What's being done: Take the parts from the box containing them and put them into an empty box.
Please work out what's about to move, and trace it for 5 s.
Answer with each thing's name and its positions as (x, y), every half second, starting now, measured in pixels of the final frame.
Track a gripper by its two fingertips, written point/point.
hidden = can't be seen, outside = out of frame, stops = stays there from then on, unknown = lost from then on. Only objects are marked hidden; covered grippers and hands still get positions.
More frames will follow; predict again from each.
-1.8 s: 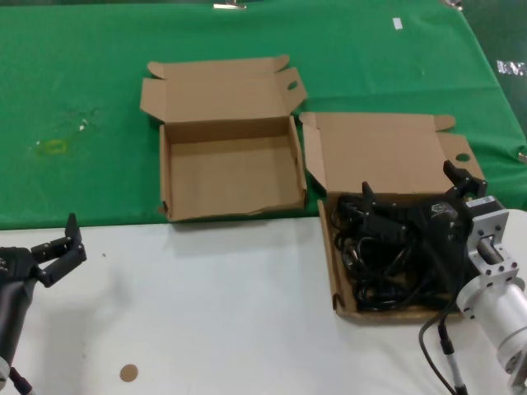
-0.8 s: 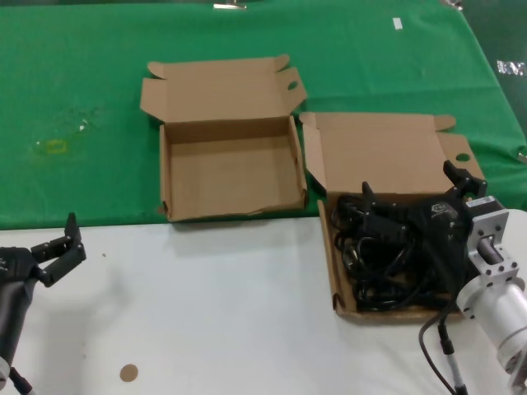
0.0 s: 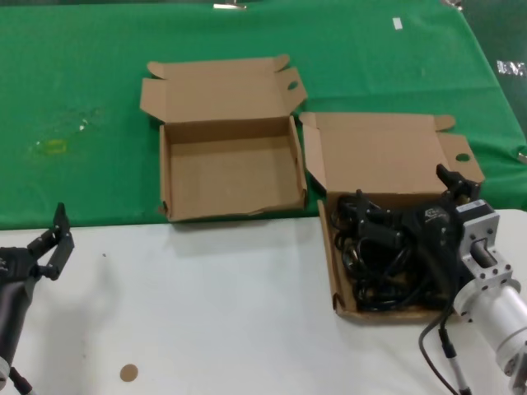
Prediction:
bundled black power cord: (395, 249) (395, 249) (395, 249) (395, 249) (395, 249) (395, 249) (395, 249) (395, 241) (388, 220) (355, 186) (282, 150)
robot's left gripper: outside/(64, 209) (14, 207)/(48, 205) (25, 205)/(38, 204) stops
robot's right gripper: (363, 196)/(439, 171) (365, 192)/(435, 151) (377, 220)/(418, 149) (413, 256)/(417, 172) (442, 274)/(423, 193) (431, 267)/(410, 196) (428, 264)/(410, 209) (417, 247)/(409, 224) (421, 234)/(416, 220) (377, 190)/(373, 176) (298, 157)/(294, 142)

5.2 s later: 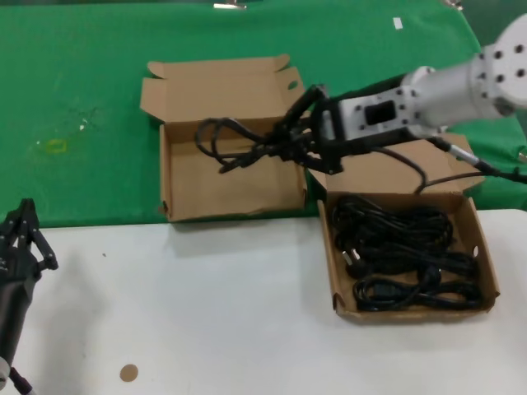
bundled black power cord: (257, 144) (220, 139) (213, 137) (220, 137) (222, 167) stops
robot's left gripper: (28, 204)/(35, 204) (28, 204)/(35, 204) (28, 204)/(35, 204) (28, 204)/(35, 204) (28, 204)/(35, 204) (28, 204)/(35, 204) (27, 205)/(36, 204) (16, 207)/(47, 205) outside/(60, 208) outside/(72, 213) outside/(75, 214)
robot's right gripper: (276, 152)/(272, 137) (234, 144)/(231, 130) (228, 143)/(224, 130) (236, 141)/(232, 129) (235, 145)/(229, 122) (243, 146)/(231, 95) (241, 157)/(230, 88) (227, 171)/(239, 93) (235, 174)/(272, 104) (270, 175)/(327, 120) (325, 180)/(397, 146)

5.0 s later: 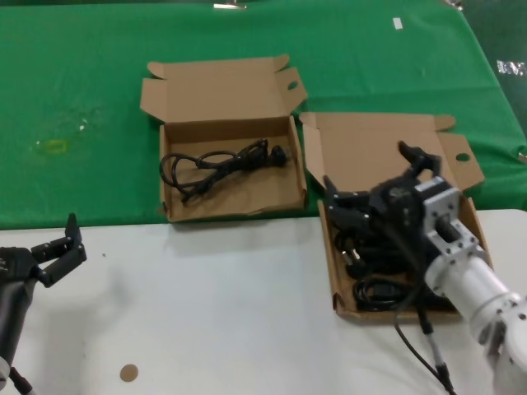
robot's right gripper: (329, 181)/(402, 148) (368, 187)/(446, 166) stops

